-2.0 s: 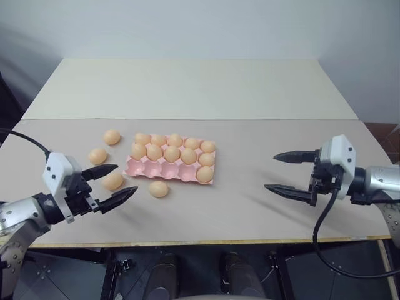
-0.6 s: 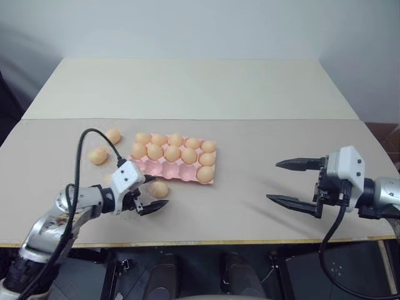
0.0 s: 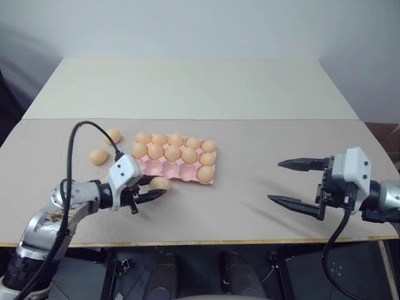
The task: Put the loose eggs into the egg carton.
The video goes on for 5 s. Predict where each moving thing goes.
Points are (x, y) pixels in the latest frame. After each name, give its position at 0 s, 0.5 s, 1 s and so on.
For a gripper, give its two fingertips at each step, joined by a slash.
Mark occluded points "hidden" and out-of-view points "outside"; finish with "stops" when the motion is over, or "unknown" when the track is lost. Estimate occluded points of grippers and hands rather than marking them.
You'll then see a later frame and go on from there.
brown egg: (159, 186) (182, 162) (188, 171) stops
brown egg: hidden (112, 181) (112, 181) (112, 181) (112, 181) (134, 174) (168, 160) (168, 167) stops
left gripper: (162, 177)/(167, 191) (181, 154)/(189, 167) (170, 142)/(184, 164) (103, 162)/(124, 181) (111, 171)/(127, 185) (136, 165)/(147, 176) (171, 151)/(179, 165) (163, 143)/(175, 166) (95, 150)/(117, 173) (95, 151)/(121, 170) (89, 145)/(113, 148)
right gripper: (277, 164)/(267, 196) (278, 161)/(267, 193) (276, 161)/(264, 194) (271, 157)/(264, 193) (270, 155)/(263, 191) (273, 155)/(264, 190) (277, 154)/(266, 188) (278, 154)/(266, 187) (280, 148)/(269, 180) (274, 148)/(265, 179) (272, 149)/(262, 182)

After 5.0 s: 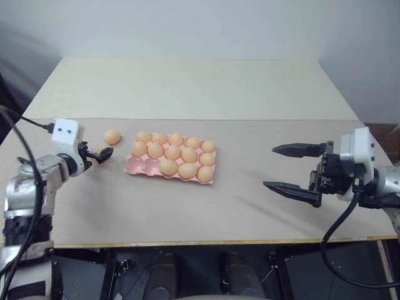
brown egg: (98, 156) (102, 157) (139, 152) (148, 164) (152, 167) stops
brown egg: (112, 137) (112, 137) hidden hidden (112, 137) (112, 137) (112, 137) (116, 144) (122, 152) (132, 160) (137, 166)
left gripper: (89, 145)/(113, 148) (96, 154)/(112, 157) (138, 145)/(151, 156) (132, 135)/(150, 153) (100, 158)/(120, 177) (93, 149)/(116, 163) (91, 122)/(116, 126) (108, 134)/(127, 139) (119, 143)/(135, 151) (130, 147)/(145, 159) (119, 145)/(137, 161)
right gripper: (272, 149)/(262, 182) (277, 151)/(267, 184) (277, 154)/(266, 186) (277, 153)/(264, 185) (280, 148)/(267, 178) stops

